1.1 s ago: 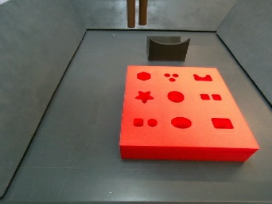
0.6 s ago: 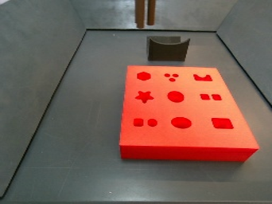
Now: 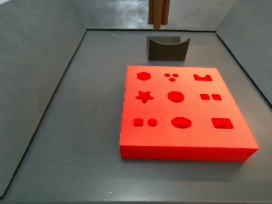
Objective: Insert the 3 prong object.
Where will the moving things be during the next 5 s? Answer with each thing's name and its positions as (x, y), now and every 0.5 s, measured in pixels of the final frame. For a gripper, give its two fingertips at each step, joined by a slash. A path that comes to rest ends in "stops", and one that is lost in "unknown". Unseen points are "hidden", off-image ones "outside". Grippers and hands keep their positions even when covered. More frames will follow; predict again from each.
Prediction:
brown three-prong peg: (160, 0) (170, 14) (175, 24) (180, 34) (181, 42) (182, 49) (180, 53) (181, 52) (181, 53) (178, 56) (177, 59)
gripper: outside outside/(163, 0) (182, 18)/(165, 21) (190, 27)/(174, 29) (194, 28)/(181, 32) (194, 40)/(180, 45) (189, 45)/(175, 48) (191, 44)/(177, 47) (191, 44)/(176, 48) (188, 48)/(174, 51) (184, 52)/(172, 56)

